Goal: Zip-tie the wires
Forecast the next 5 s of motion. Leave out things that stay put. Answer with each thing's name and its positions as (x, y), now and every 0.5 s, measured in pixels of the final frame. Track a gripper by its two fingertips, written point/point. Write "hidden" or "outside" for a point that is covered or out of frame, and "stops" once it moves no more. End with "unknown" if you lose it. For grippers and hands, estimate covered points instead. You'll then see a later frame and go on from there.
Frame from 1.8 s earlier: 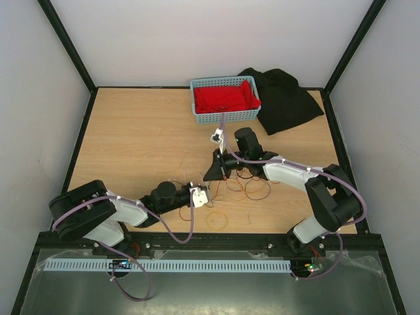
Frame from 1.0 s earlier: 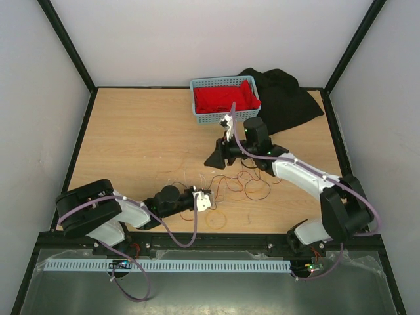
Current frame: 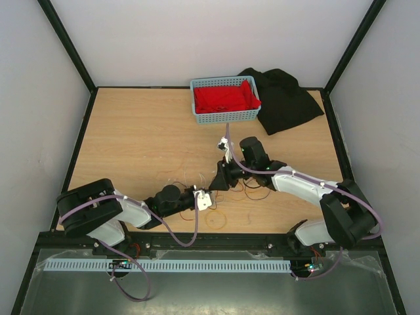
white zip tie: (203, 182) (203, 182) (205, 183) (207, 182) (208, 183) (209, 185) (209, 187) (210, 188) (210, 188) (209, 185) (206, 178)
robot's left gripper: (212, 191)/(212, 191) (212, 191)/(212, 191) (213, 191)/(213, 191) (213, 187)/(213, 188) (211, 188)/(211, 189) (206, 183)/(208, 189) (207, 183)/(210, 191) (208, 179)/(212, 188) (212, 184)/(212, 185) (209, 182)/(209, 183) (210, 187)/(210, 187)
robot's right gripper: (209, 188)/(212, 184) (209, 190)/(210, 188) (207, 185)/(207, 185) (203, 169)/(203, 169) (203, 170)/(203, 170) (205, 180)/(205, 180) (205, 180)/(205, 180) (206, 183)/(206, 183) (205, 181)/(205, 181) (201, 166)/(201, 166) (200, 163)/(200, 163)

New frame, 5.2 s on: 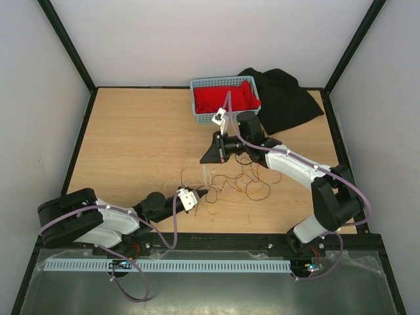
white zip tie: (205, 177) (208, 180) (210, 184) (212, 188) (212, 190) (211, 189) (211, 188) (211, 189) (211, 189) (206, 177) (202, 167)
robot's left gripper: (208, 191)/(208, 191) (198, 181)/(204, 190) (191, 169)/(201, 183) (205, 176)/(209, 188) (211, 181)/(213, 187) (212, 184)/(213, 184) (210, 182)/(210, 182) (210, 182)/(210, 182) (210, 182)/(210, 183) (208, 181)/(208, 181) (203, 183)/(205, 187)
robot's right gripper: (201, 161)/(201, 161) (204, 168)/(204, 168) (207, 175)/(207, 175) (207, 180)/(207, 180) (206, 183)/(206, 183) (204, 181)/(204, 181) (204, 179)/(205, 176) (203, 181)/(204, 178) (202, 180)/(202, 180) (197, 163)/(197, 163) (195, 156)/(195, 156)

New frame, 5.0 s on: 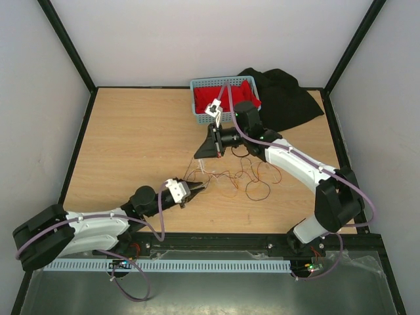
bundle of thin coloured wires: (236, 179) (238, 186) (238, 187) (238, 187) (237, 186) (236, 186) (237, 184) (234, 178) (237, 181) (237, 184) (236, 184)
white zip tie: (202, 167) (209, 182) (210, 184) (211, 184) (210, 179) (209, 174) (207, 166) (205, 162) (208, 169) (212, 175) (212, 172)
robot's left gripper: (203, 183)/(205, 187) (187, 165)/(199, 184) (201, 175)/(205, 186) (209, 170)/(212, 178) (212, 174)/(212, 175) (210, 174)/(211, 175) (211, 182)/(211, 183) (205, 195)/(206, 196) (179, 163)/(191, 176) (191, 162)/(201, 183) (194, 159)/(204, 172)
robot's right gripper: (194, 156)/(194, 156) (202, 173)/(202, 173) (204, 176)/(204, 176) (204, 176)/(204, 176) (202, 169)/(202, 169) (201, 159)/(201, 159) (198, 153)/(198, 153) (197, 145)/(197, 145) (201, 158)/(201, 158) (206, 166)/(206, 166) (206, 158)/(206, 158)

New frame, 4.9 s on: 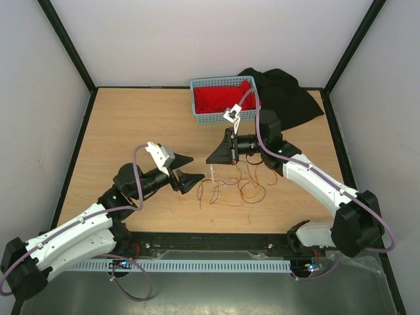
bundle of thin coloured wires: (236, 184) (233, 184) (233, 184) (232, 184) (232, 184) (232, 183) (231, 183) (232, 183) (233, 183) (232, 182) (218, 177)
white zip tie: (212, 173) (210, 165) (211, 164) (211, 166) (211, 166) (209, 165) (207, 163) (204, 160) (205, 156) (207, 153) (192, 136)
robot's left gripper: (194, 159)/(204, 174) (204, 161)/(214, 171) (204, 157)/(214, 165) (206, 156)/(213, 160) (210, 158)/(211, 159) (207, 158)/(208, 159) (205, 163)/(206, 163) (203, 170)/(204, 170) (203, 172)/(203, 173) (199, 169)/(200, 169) (183, 152)/(184, 153)
robot's right gripper: (206, 160)/(206, 160) (206, 153)/(206, 153) (207, 151)/(207, 151) (207, 153)/(207, 153) (207, 153)/(207, 153) (205, 149)/(205, 149) (203, 146)/(203, 146) (203, 137)/(203, 137) (206, 130)/(206, 130) (211, 126)/(219, 123) (224, 150)/(233, 143)

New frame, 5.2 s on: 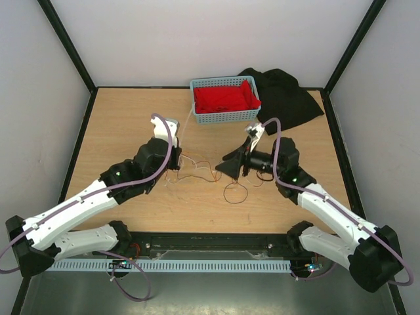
white zip tie: (185, 128) (185, 127) (185, 128) (183, 127) (181, 126) (175, 125) (177, 125) (178, 125) (177, 124) (175, 123) (170, 121)
robot's left gripper: (179, 149)/(180, 149) (179, 147)/(180, 147) (180, 148)/(181, 148) (181, 149)/(182, 149) (176, 148)/(177, 148) (172, 148)/(172, 148) (173, 148)/(174, 149) (172, 146)/(173, 146) stops
robot's right gripper: (215, 167)/(222, 158) (185, 188)/(190, 179) (173, 175)/(178, 167) (175, 168)/(182, 161) (184, 163)/(184, 163) (199, 161)/(199, 161) (197, 169)/(197, 169) (201, 177)/(207, 169) (197, 168)/(200, 163) (195, 182)/(200, 173) (200, 180)/(200, 180)

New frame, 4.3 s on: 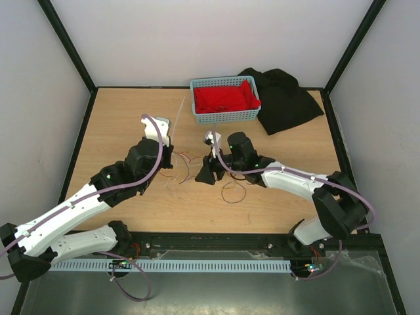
white zip tie: (177, 123) (172, 121) (166, 119) (165, 119) (164, 120) (163, 120) (164, 121) (166, 122) (168, 122) stops
robot's left gripper: (171, 145)/(172, 146) (171, 146)/(172, 146) (163, 142)/(164, 142) (159, 141)/(160, 141) (156, 141)/(157, 141) (159, 143)/(160, 143) (161, 144)/(161, 144) (162, 145)/(163, 145) (164, 146)/(165, 146) stops
robot's right gripper: (195, 179)/(200, 171) (197, 181)/(197, 180) (207, 171)/(207, 171) (219, 168)/(219, 168) (231, 164)/(231, 164) (223, 168)/(223, 168) (214, 168)/(220, 162) (188, 182)/(193, 169) (165, 184)/(169, 170) (159, 183)/(164, 168) (158, 178)/(158, 175)

